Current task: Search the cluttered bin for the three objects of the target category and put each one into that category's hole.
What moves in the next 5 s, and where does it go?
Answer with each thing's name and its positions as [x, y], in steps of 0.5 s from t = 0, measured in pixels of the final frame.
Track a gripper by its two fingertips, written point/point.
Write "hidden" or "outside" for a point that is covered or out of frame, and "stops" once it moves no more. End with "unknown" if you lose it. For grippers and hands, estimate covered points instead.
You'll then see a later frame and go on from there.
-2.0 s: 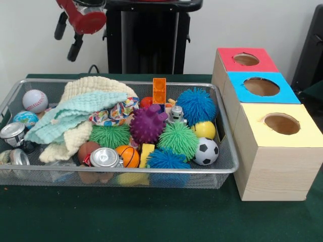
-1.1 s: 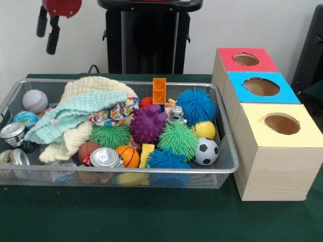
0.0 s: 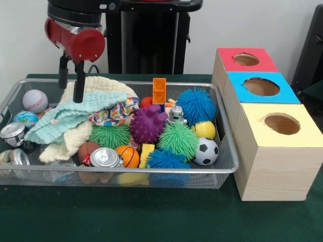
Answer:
gripper: [72, 99]/[60, 89] [77, 122]/[60, 113] [81, 131]/[60, 125] [79, 137]/[58, 131] [62, 154]/[40, 146] [43, 163]/[21, 156] [58, 175]/[38, 170] [86, 165]/[66, 161] [75, 149]/[54, 144] [78, 151]/[57, 146] [93, 157]/[73, 153]

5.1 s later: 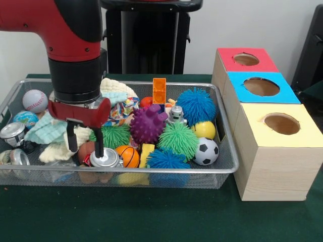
crushed can with silver top: [104, 159] [102, 159] [87, 157] [78, 157] [73, 157] [70, 157] [65, 156] [58, 158] [60, 157] [65, 157] [82, 156]
brown toy football: [89, 153] [88, 153] [84, 152] [83, 152] [82, 151] [81, 151] [80, 151] [83, 152] [82, 152] [84, 151] [92, 148]
crushed clear plastic bottle: [61, 170] [60, 170] [53, 170] [48, 170] [47, 170] [45, 170] [41, 170] [35, 168] [31, 168] [36, 166] [57, 156]
small toy monkey: [97, 174] [96, 174] [91, 171] [88, 168] [88, 168] [89, 168] [92, 168] [94, 169] stops
gripper: [93, 157]/[74, 153] [89, 156]/[70, 151] [73, 156]/[54, 151] [61, 160]/[43, 154] [57, 162]/[39, 156] [54, 166]/[36, 160] [49, 166]/[31, 160] [38, 171]/[20, 163] [33, 178]/[16, 170] [35, 176]/[20, 168] [44, 163]/[44, 163]

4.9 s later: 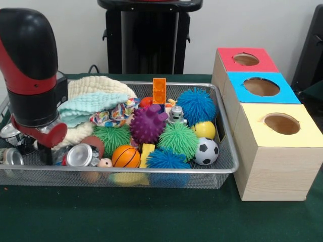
crushed can with silver top: [82, 156] [81, 156] [74, 156] [70, 157] [70, 157] [70, 157] [70, 157] [70, 157] [68, 156] [66, 156] [64, 157]
brown toy football: [91, 148] [91, 148] [83, 152] stops
crushed clear plastic bottle: [57, 156] [56, 157] [45, 165] [41, 167] [41, 167] [41, 167] [41, 167] [41, 167] [42, 168] [41, 168] [38, 168]
gripper: [43, 164]/[43, 164] [44, 161]/[44, 161] [34, 150]/[34, 150] [30, 129]/[30, 129] [10, 129]/[10, 129] [14, 144]/outside [34, 150]/[18, 141] [41, 149]/[25, 141] [49, 160]/[34, 152] [48, 166]/[32, 158] [46, 167]/[30, 159]

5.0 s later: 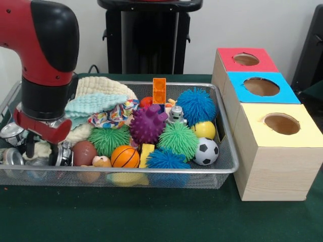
crushed clear plastic bottle: [38, 168] [37, 167] [36, 167] [42, 154] [45, 152] [49, 156] [40, 162] [36, 163] stops
gripper: [46, 167]/[30, 159] [41, 175]/[22, 166] [40, 178]/[23, 170] [48, 157]/[35, 148] [48, 158]/[39, 152] [50, 161]/[43, 156] [37, 154]/[35, 153] [26, 136]/[26, 136] [7, 129]/[7, 129] [16, 139]/[16, 139] [44, 147]/[36, 142]

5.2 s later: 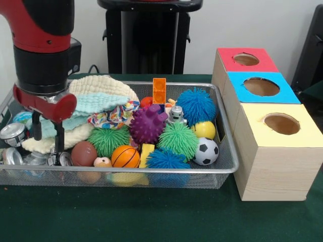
gripper: [53, 150]/[36, 141] [62, 158]/[43, 150] [59, 156]/[39, 147] [47, 151]/[28, 142] [50, 166]/[32, 157] [54, 174]/[37, 166] [47, 170]/[30, 162] [37, 166]/[20, 157] [39, 165]/[22, 156] [49, 168]/[32, 159] [49, 166]/[33, 157]

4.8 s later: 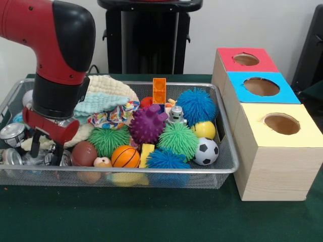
gripper: [49, 167]/[33, 158] [49, 165]/[33, 156] [48, 164]/[32, 155] [33, 156]/[16, 146] [29, 148]/[12, 138] [38, 150]/[23, 140] [36, 148]/[21, 137] [33, 149]/[18, 139] [31, 151]/[17, 141] [28, 151]/[15, 143] [43, 162]/[30, 155]

